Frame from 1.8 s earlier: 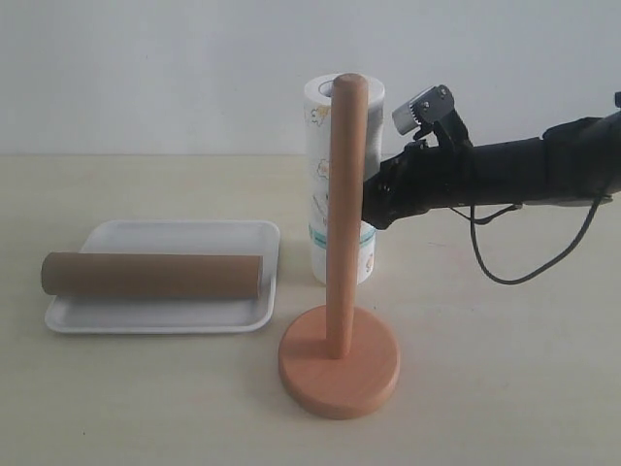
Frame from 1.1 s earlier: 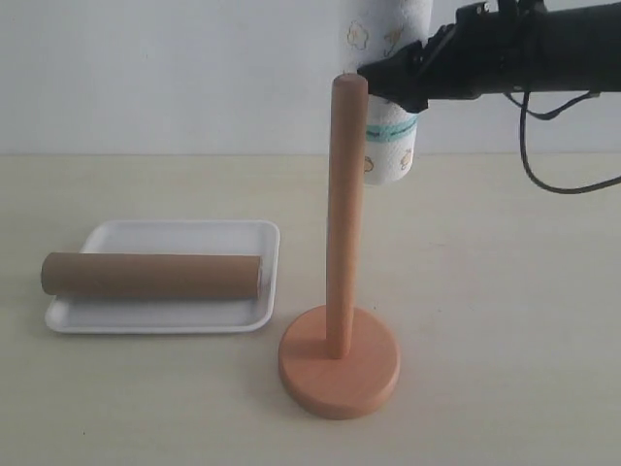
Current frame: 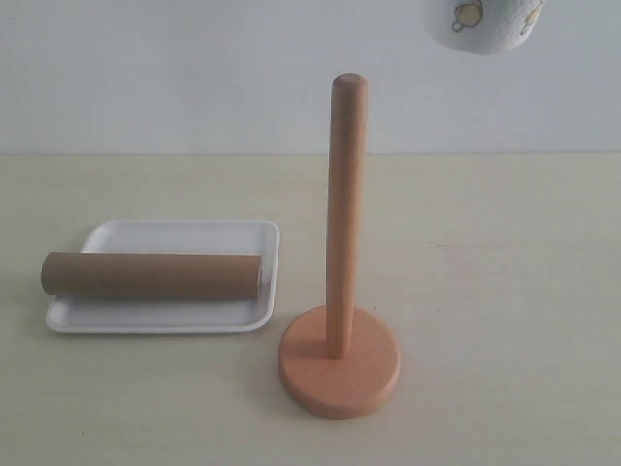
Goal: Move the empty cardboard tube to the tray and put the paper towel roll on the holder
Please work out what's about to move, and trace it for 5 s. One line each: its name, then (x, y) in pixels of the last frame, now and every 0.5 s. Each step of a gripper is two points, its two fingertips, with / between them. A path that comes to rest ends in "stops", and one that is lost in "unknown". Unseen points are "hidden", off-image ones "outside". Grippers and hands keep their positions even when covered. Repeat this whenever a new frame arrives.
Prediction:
white printed paper towel roll: (482, 21) (431, 24) (380, 26) (355, 40) (363, 73) (361, 105) (339, 133) (336, 156) (336, 181) (338, 204) (342, 235)
robot's right gripper: outside outside outside outside (344, 9)/outside (331, 86)/(390, 62) (309, 145)/(362, 119) (315, 197)/(363, 162) (316, 228)/(361, 193) (311, 232)/(365, 193) (319, 192)/(381, 154)

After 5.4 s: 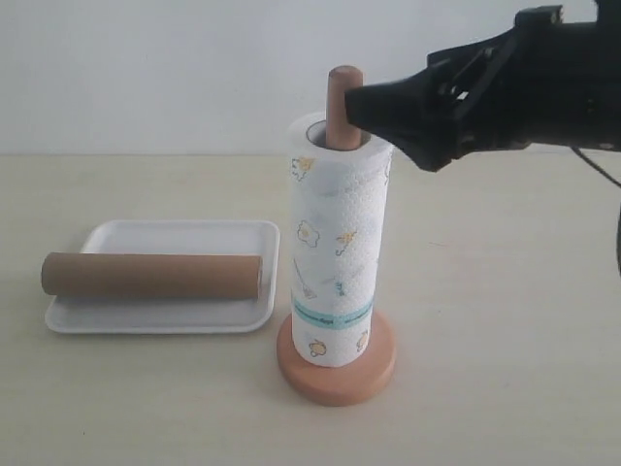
robot's right gripper: (343, 102)/(422, 66) (438, 53)/(462, 49) (501, 82)/(502, 82) (526, 70)/(526, 70) outside outside outside outside outside stops

